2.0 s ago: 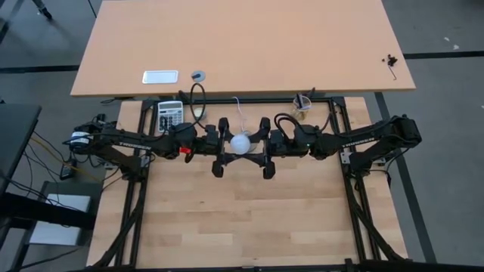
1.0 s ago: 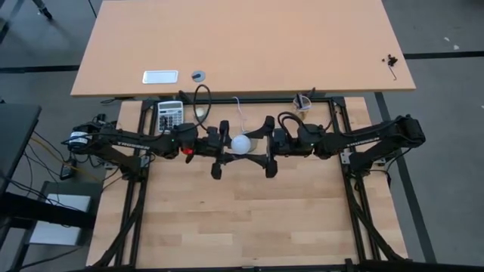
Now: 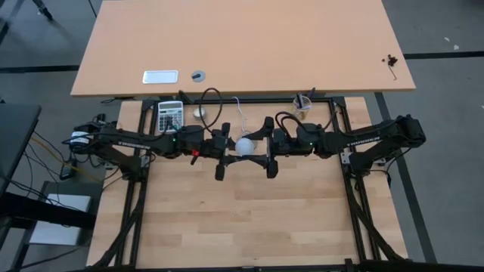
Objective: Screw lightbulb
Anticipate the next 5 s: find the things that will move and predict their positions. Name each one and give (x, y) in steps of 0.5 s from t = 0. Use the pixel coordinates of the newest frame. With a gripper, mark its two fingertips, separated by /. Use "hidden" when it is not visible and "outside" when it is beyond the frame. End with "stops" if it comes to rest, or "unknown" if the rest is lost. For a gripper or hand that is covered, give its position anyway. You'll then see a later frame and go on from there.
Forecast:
white lightbulb: (244, 147) (245, 147) (245, 148) (245, 148) (246, 148) (247, 149) (247, 150) (247, 150) (248, 148) (248, 147) (243, 138)
robot's left gripper: (249, 150)/(248, 156) (250, 151)/(249, 157) (250, 152)/(249, 158) (251, 153)/(250, 159) (251, 153)/(250, 160) (252, 149)/(250, 161) (253, 148)/(250, 160) (254, 151)/(252, 160) (254, 149)/(253, 156) (253, 148)/(252, 156) (248, 139)/(248, 146)
robot's right gripper: (243, 156)/(243, 138) (243, 159)/(243, 141) (243, 162)/(242, 143) (237, 159)/(237, 143) (237, 158)/(237, 143) (238, 159)/(237, 144) (238, 159)/(237, 144) (238, 161)/(237, 145) (238, 160)/(238, 141) (242, 157)/(241, 137) (255, 137)/(256, 125)

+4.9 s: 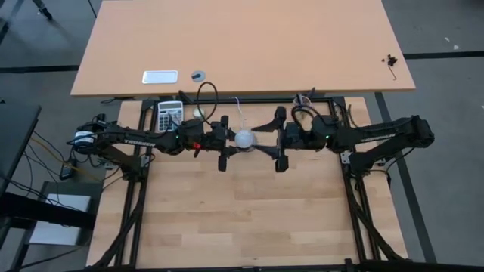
white lightbulb: (244, 139) (240, 131) (239, 132) (237, 136) (229, 136) (230, 132) stops
round metal lamp base with socket: (247, 142) (247, 142) (247, 142) (244, 144) (235, 153) (235, 145) stops
robot's left gripper: (249, 140)/(249, 147) (245, 132)/(245, 139) (244, 133)/(245, 140) (243, 135)/(243, 142) (233, 138)/(234, 144) (237, 137)/(238, 143) (242, 129)/(244, 134) (236, 128)/(239, 132) stops
robot's right gripper: (252, 143)/(253, 128) (257, 124)/(257, 123) (253, 127)/(253, 127) (246, 134)/(246, 134) (239, 153)/(239, 153) (240, 153)/(240, 153) (244, 146)/(244, 145) (245, 146)/(245, 146) (240, 130)/(240, 130) (231, 125)/(231, 125) (229, 124)/(229, 124)

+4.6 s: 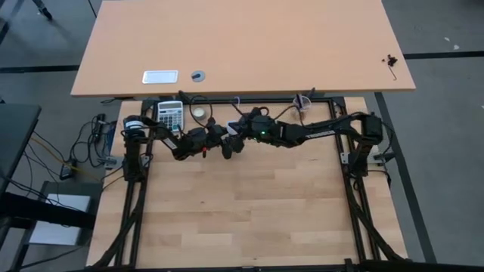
white lightbulb: (233, 128) (232, 130) (230, 132) (230, 132) (230, 132) (230, 132) (230, 132) (231, 132) (235, 131) hidden (271, 140)
robot's left gripper: (237, 129)/(239, 133) (237, 129)/(240, 135) (237, 129)/(242, 139) (236, 129)/(241, 139) (231, 131)/(236, 141) (232, 131)/(236, 141) (232, 130)/(236, 141) (231, 129)/(235, 140) (229, 132)/(234, 142) (227, 137)/(231, 145) (229, 140)/(232, 148)
robot's right gripper: (230, 123)/(230, 123) (228, 126)/(228, 126) (227, 128)/(227, 128) (229, 123)/(229, 123) (228, 124)/(228, 124) (225, 125)/(225, 125) (225, 127)/(225, 127) (224, 126)/(224, 126) (227, 123)/(227, 123) (245, 125)/(245, 125) (270, 139)/(272, 134)

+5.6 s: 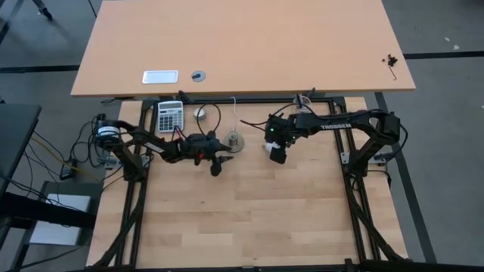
white lightbulb: (271, 146) (269, 150) (266, 162) (262, 169) (261, 172) (261, 173) (261, 169) (262, 158) (263, 146) (262, 130) (259, 132)
robot's left gripper: (232, 149)/(233, 157) (233, 151)/(234, 159) (243, 157)/(243, 166) (253, 161)/(252, 172) (257, 166)/(254, 177) (256, 169)/(254, 179) (256, 171)/(254, 177) (255, 170)/(254, 176) (259, 151)/(258, 158) (259, 129)/(259, 136) (259, 132)/(259, 139)
robot's right gripper: (272, 154)/(276, 143) (269, 159)/(272, 149) (267, 170)/(268, 159) (263, 177)/(263, 166) (261, 179)/(260, 167) (260, 179)/(259, 168) (260, 180)/(259, 168) (257, 173)/(255, 160) (272, 150)/(272, 143) (277, 134)/(277, 134) (268, 133)/(268, 132)

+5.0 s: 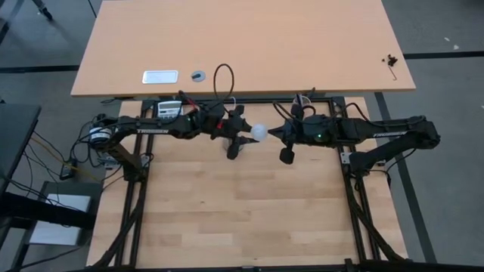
white lightbulb: (259, 132) (254, 121) (240, 120) (229, 124) (232, 127) (236, 130) (239, 138) stops
round metal lamp base with socket: (234, 142) (234, 142) (234, 142) (234, 142) (234, 142) (237, 144) (240, 151) stops
robot's left gripper: (259, 132)/(259, 139) (254, 121)/(254, 128) (243, 121)/(243, 127) (232, 126)/(233, 131) (234, 128)/(235, 133) (238, 133)/(239, 137) (241, 140)/(242, 145) stops
robot's right gripper: (268, 133)/(268, 132) (269, 135)/(269, 135) (269, 140)/(269, 140) (265, 141)/(265, 141) (264, 142)/(264, 141) (264, 142)/(264, 142) (263, 144)/(263, 144) (248, 143)/(248, 142) (237, 135)/(237, 135) stops

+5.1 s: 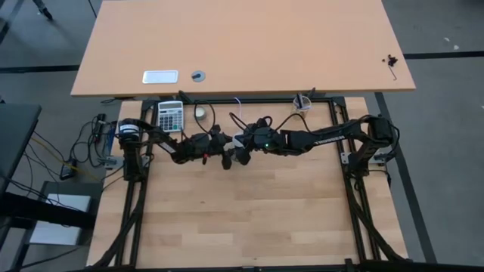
robot's left gripper: (240, 138)/(243, 147) (240, 140)/(243, 148) (240, 140)/(243, 148) (240, 140)/(243, 148) (240, 140)/(243, 148) (240, 140)/(243, 148) (240, 140)/(243, 148) (241, 141)/(243, 149) (250, 156)/(250, 165) (254, 160)/(254, 169) (255, 162)/(255, 170)
robot's right gripper: (236, 137)/(236, 137) (234, 136)/(234, 136) (233, 143)/(233, 143) (236, 140)/(236, 140) (261, 147)/(262, 144) (273, 159)/(274, 150) (274, 169)/(278, 158) (271, 166)/(272, 159) (254, 168)/(255, 161) stops

